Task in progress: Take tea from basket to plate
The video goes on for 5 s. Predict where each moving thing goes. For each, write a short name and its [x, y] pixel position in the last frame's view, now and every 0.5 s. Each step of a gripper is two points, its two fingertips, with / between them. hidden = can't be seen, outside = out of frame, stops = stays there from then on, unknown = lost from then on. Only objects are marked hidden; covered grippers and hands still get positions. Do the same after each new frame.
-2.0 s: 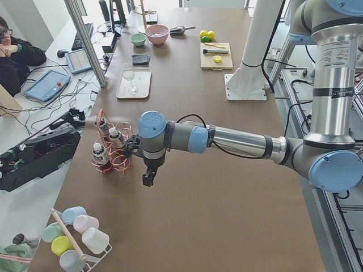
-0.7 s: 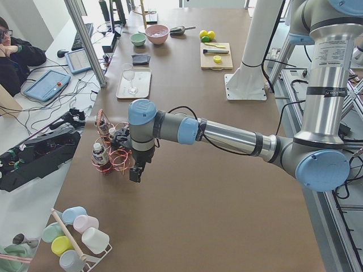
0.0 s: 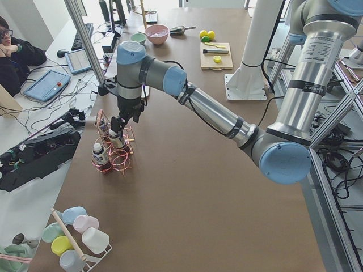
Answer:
copper wire basket: [114, 146] [114, 146] [114, 146] [114, 146] [114, 146] [114, 146] [114, 146] [114, 146] [114, 144] [115, 141] [119, 127]
tea bottle: [105, 131] [105, 131] [105, 131] [105, 131] [105, 131] [105, 131] [105, 131] [105, 131] [105, 129] [105, 124] [111, 110]
tea bottle: [102, 158] [102, 158] [102, 158] [102, 158] [102, 158] [102, 158] [102, 158] [102, 158] [101, 156] [101, 153] [104, 140]
tea bottle: [119, 141] [119, 141] [119, 141] [119, 141] [119, 141] [119, 141] [119, 141] [119, 141] [119, 139] [121, 136] [127, 125]
robot's left gripper: [120, 136]/[135, 123] [118, 106]/[136, 99] [114, 105]/[134, 104] [99, 118]/[121, 118] [84, 114]/[106, 113] [86, 115]/[107, 114] [88, 116]/[108, 116] [92, 119]/[106, 119] [97, 120]/[102, 120] [94, 113]/[99, 113] [106, 92]/[112, 92]

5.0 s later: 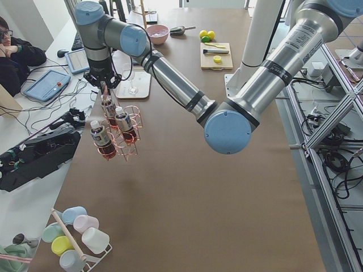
copper wire basket: [118, 127] [132, 123] [145, 118] [160, 110] [175, 93] [184, 81] [184, 75] [185, 73] stops
tea bottle: [110, 110] [123, 108] [135, 106] [149, 99] [165, 83] [174, 71] [175, 66] [176, 64] stops
tea bottle: [103, 140] [118, 137] [133, 133] [148, 125] [165, 105] [174, 90] [175, 81] [178, 79] [180, 79] stops
tea bottle: [126, 125] [139, 121] [153, 116] [166, 108] [180, 90] [188, 77] [189, 71] [190, 69] stops
robot's left gripper: [105, 94]/[110, 94] [118, 83]/[123, 83] [130, 88]/[136, 88] [149, 74]/[154, 74] [168, 60]/[173, 60] [175, 50]/[179, 50] [176, 45]/[180, 44] [179, 43]/[183, 43] [182, 44]/[185, 44] stops

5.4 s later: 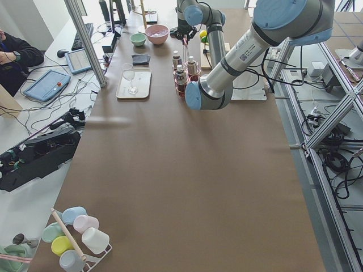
robot's right gripper: [185, 1]/outside [180, 10]/[178, 5] [175, 20]/[173, 14] [176, 30]/[176, 25] [172, 44]/[176, 38] [169, 50]/[175, 45] [173, 54]/[178, 49] [173, 55]/[178, 49] [175, 54]/[177, 51] stops

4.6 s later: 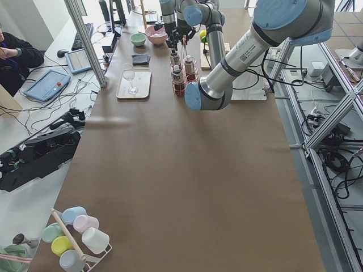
copper wire basket: [185, 72] [185, 72] [185, 72] [185, 73] [184, 73] [183, 73] [182, 74] [182, 74] [181, 72] [177, 71] [166, 79]
tea bottle: [175, 61] [175, 61] [176, 62] [176, 63] [176, 63] [175, 62] [175, 61] [168, 52] [156, 49] [141, 51] [138, 57]
tea bottle: [178, 79] [178, 79] [178, 80] [178, 80] [177, 81] [176, 81] [176, 81] [176, 81] [174, 80] [170, 80] [159, 89]
tea bottle: [189, 69] [189, 69] [189, 69] [189, 69] [189, 69] [188, 70] [187, 70] [187, 70] [186, 69] [182, 69] [170, 76]
robot's left gripper: [182, 45]/[186, 45] [182, 45]/[185, 45] [181, 45]/[185, 45] [181, 46]/[184, 45] [180, 46]/[183, 45] [179, 46]/[183, 46] [179, 47]/[182, 46] [179, 47]/[182, 47] [178, 47]/[182, 47] [174, 45]/[178, 45] [164, 47]/[168, 47]
robot's right gripper: [173, 53]/[176, 51] [173, 53]/[175, 50] [173, 53]/[175, 51] [173, 54]/[176, 51] [173, 54]/[176, 50] [174, 54]/[176, 52] [173, 52]/[175, 50] [166, 39]/[169, 37] [152, 32]/[155, 31] [136, 41]/[139, 39] [131, 48]/[134, 46]

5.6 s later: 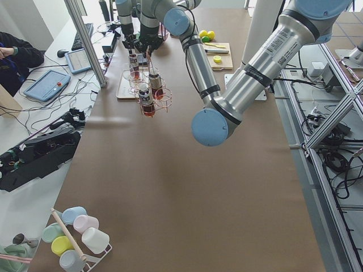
copper wire basket: [151, 90] [139, 109] [128, 124] [117, 132] [108, 137] [108, 137] [110, 135] [112, 134] stops
tea bottle: [146, 100] [134, 121] [120, 137] [105, 144] [92, 149] [92, 147] [95, 146] [97, 144] [98, 144] stops
tea bottle: [156, 84] [145, 103] [134, 118] [123, 127] [114, 134] [114, 133] [116, 132] [118, 130] [119, 130] stops
robot's left gripper: [145, 58]/[149, 57] [130, 78]/[134, 77] [113, 92]/[118, 91] [100, 102]/[105, 103] [89, 110]/[94, 111] [87, 108]/[92, 110] [91, 109]/[96, 110] [94, 108]/[98, 109] [91, 108]/[102, 110] [88, 104]/[107, 108] [89, 111]/[110, 114]
robot's right gripper: [130, 53]/[133, 51] [132, 56]/[135, 53] [132, 53]/[137, 47] [145, 39]/[148, 33] [164, 22]/[163, 17] [175, 7]/[173, 2] outside outside outside stops

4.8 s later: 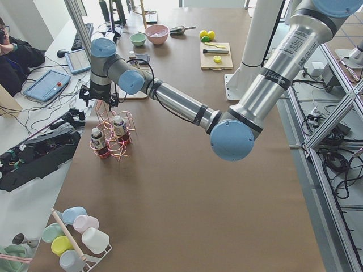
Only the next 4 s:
robot's left gripper: [89, 106]/[109, 110] [95, 122]/[116, 121] [113, 141]/[130, 130] [142, 174]/[147, 154] [155, 203]/[156, 181] [161, 206]/[159, 185] [163, 198]/[162, 177] [163, 195]/[161, 175] [162, 195]/[161, 174]

